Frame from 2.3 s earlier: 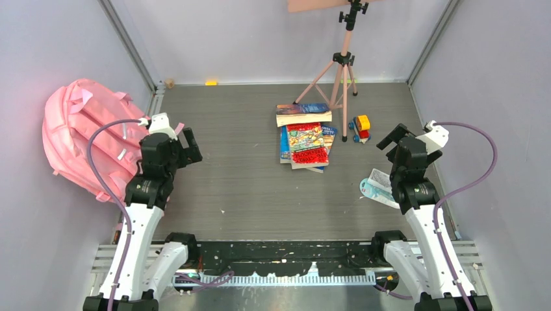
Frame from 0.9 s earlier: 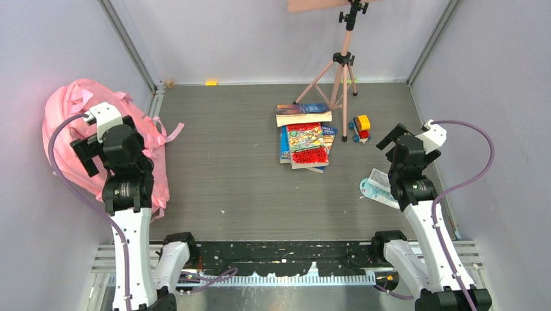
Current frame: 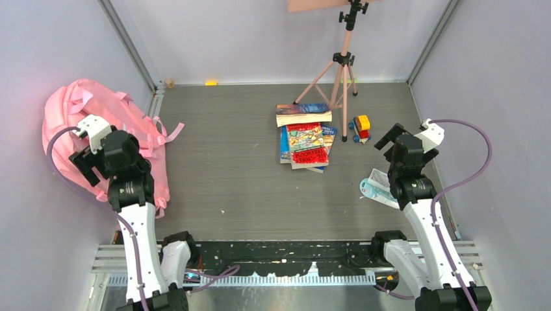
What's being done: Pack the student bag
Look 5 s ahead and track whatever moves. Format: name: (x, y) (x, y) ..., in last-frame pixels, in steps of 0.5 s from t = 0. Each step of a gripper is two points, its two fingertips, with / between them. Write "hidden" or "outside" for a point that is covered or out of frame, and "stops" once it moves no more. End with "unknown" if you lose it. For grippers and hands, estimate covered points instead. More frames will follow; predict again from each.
pink backpack: (105, 144) (115, 139) (173, 130) (216, 145) (231, 162) (231, 163) (229, 163) (229, 163) (222, 167) (218, 179) (218, 184)
robot's left gripper: (82, 168)/(104, 150) (105, 149)/(106, 148) (187, 128)/(188, 128) (235, 155)/(236, 156) (238, 179)/(250, 192) (248, 156)/(264, 164) (255, 139)/(270, 142) (256, 144)/(271, 149) (260, 151)/(261, 151) (250, 177)/(252, 178) (225, 169)/(247, 171)
robot's right gripper: (387, 138)/(410, 154) (385, 138)/(408, 153) (367, 133)/(389, 146) (336, 135)/(357, 145) (336, 139)/(358, 148) (340, 142)/(362, 151) (341, 147)/(363, 155) (341, 148)/(363, 156) (336, 152)/(356, 158) (302, 165)/(321, 167) (271, 165)/(285, 167)

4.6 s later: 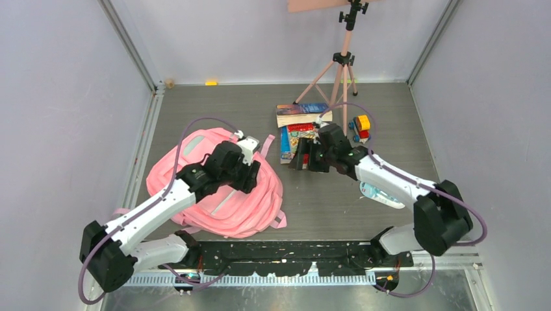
pink backpack: (217, 184) (219, 184) (219, 184) (220, 179) (220, 171) (221, 169) stops
robot's left gripper: (244, 176)/(256, 183) (212, 167)/(234, 164) (196, 179)/(218, 171) (206, 164)/(225, 156) (222, 134)/(240, 128) (217, 132)/(238, 128) (220, 175)/(243, 179) (222, 180)/(244, 186) (223, 180)/(239, 186) (228, 183)/(236, 186) (231, 171)/(232, 172)
robot's right gripper: (290, 166)/(307, 167) (266, 167)/(279, 169) (261, 172)/(263, 172) (260, 184)/(262, 184) (243, 194)/(245, 194) (257, 175)/(275, 170) (277, 179)/(293, 176) (274, 180)/(289, 177) (274, 182)/(288, 179) (272, 183)/(287, 179) (267, 185)/(280, 179)

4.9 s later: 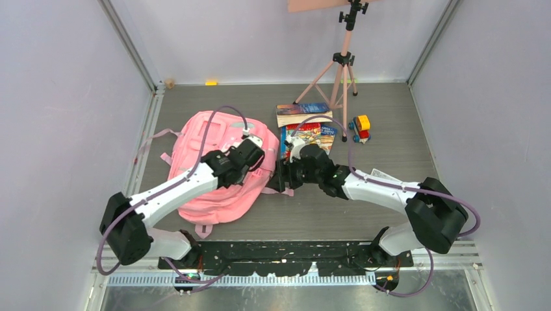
robot's left gripper: (231, 173)/(233, 174) (225, 167)/(227, 168) (224, 167)/(226, 167) (221, 164)/(223, 165) stops
robot's right gripper: (268, 185)/(281, 179) (266, 180)/(277, 174) (266, 182)/(275, 176) (265, 185)/(273, 179) (262, 187)/(269, 179) (260, 183)/(267, 174) (263, 179)/(265, 178) (260, 186)/(262, 184) (251, 199)/(253, 196) (239, 207)/(240, 205) (229, 216)/(233, 208)

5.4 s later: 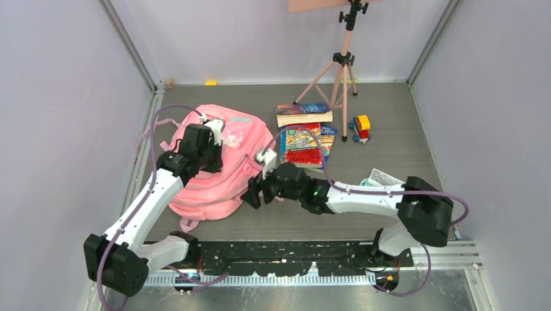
robot's left gripper: (219, 163)/(221, 163) (220, 163)/(222, 164) (221, 163)/(222, 164) (231, 160)/(233, 160) (235, 153)/(237, 153) stops
robot's right gripper: (241, 197)/(253, 185) (253, 175)/(266, 178) (247, 175)/(251, 177) (252, 156)/(253, 156) (261, 148)/(273, 147) (259, 173)/(269, 165) (255, 188)/(264, 180) (256, 182)/(265, 174) (258, 180)/(260, 178) (256, 188)/(257, 187) (243, 203)/(245, 202)

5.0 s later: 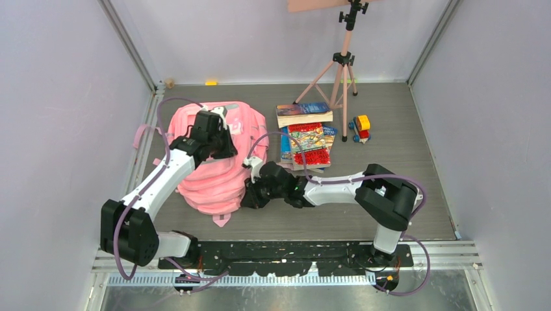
pink backpack: (217, 156) (217, 156) (218, 155) (218, 155) (218, 155) (218, 155) (222, 154) (228, 153) stops
robot's left gripper: (233, 152)/(235, 152) (234, 152)/(236, 152) (204, 146)/(229, 144) (177, 180)/(191, 168) (185, 178)/(193, 170) (185, 179)/(191, 172) (195, 172)/(195, 171) (202, 165)/(203, 164) stops
robot's right gripper: (242, 204)/(243, 203) (232, 208)/(233, 207) (237, 201)/(239, 200) (239, 200)/(240, 199) (239, 200)/(241, 199) (240, 199)/(242, 198) (246, 198)/(247, 197) (247, 202)/(248, 201) (227, 208)/(229, 207) (212, 208)/(215, 206) (230, 196)/(248, 183)

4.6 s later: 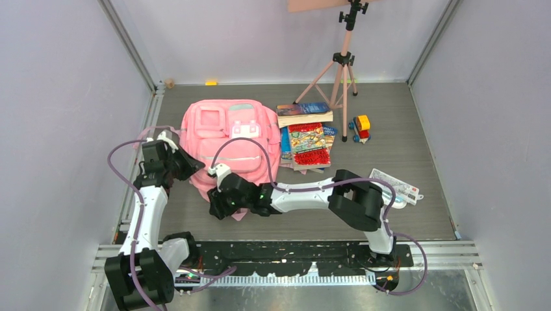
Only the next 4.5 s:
pink backpack: (230, 153) (230, 153) (230, 153) (228, 151) (222, 148) (223, 142) (230, 136) (235, 131) stops
robot's left gripper: (203, 165)/(204, 165) (203, 166)/(204, 165) (203, 166)/(204, 165) (202, 165)/(203, 164) (202, 165)/(203, 164) (213, 165)/(230, 162) (235, 181)/(247, 182) (240, 179)/(246, 179) stops
robot's right gripper: (210, 212)/(219, 205) (246, 183)/(266, 174) (266, 180)/(285, 182) (260, 176)/(277, 180) (258, 169)/(261, 171) (267, 148)/(267, 149) (282, 133)/(283, 133) stops

